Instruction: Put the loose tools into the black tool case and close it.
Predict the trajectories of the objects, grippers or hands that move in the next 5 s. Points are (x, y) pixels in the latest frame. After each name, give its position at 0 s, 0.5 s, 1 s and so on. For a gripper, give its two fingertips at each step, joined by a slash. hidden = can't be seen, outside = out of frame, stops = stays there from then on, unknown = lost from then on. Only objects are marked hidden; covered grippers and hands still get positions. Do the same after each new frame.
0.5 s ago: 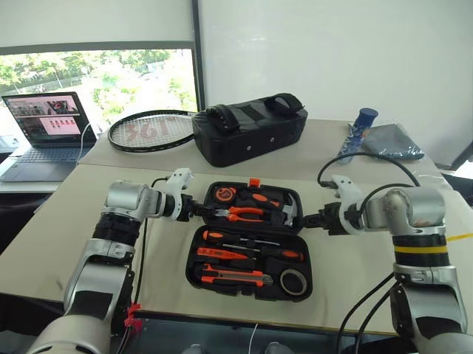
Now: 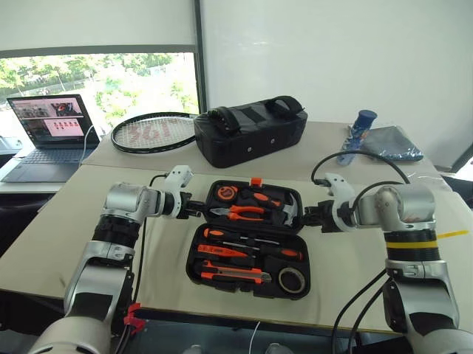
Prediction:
black tool case: (249, 240) (249, 244) (248, 248) (246, 254) (245, 259) (243, 264) (245, 260) (251, 245) stops
left gripper: (208, 206)/(207, 212) (201, 211)/(202, 217) (194, 215)/(196, 223) (188, 221)/(195, 235) (185, 236)/(189, 247) (182, 252)/(183, 259) (183, 263)/(183, 267) (197, 245)/(196, 249) (222, 224)/(221, 227) (254, 224)/(253, 227) (255, 224)/(254, 227)
right gripper: (296, 217)/(297, 222) (301, 223)/(300, 228) (306, 229)/(302, 235) (310, 237)/(302, 250) (308, 251)/(302, 261) (306, 266)/(303, 273) (304, 266)/(305, 270) (304, 254)/(305, 258) (287, 275)/(287, 278) (255, 276)/(255, 279) (254, 275)/(254, 278)

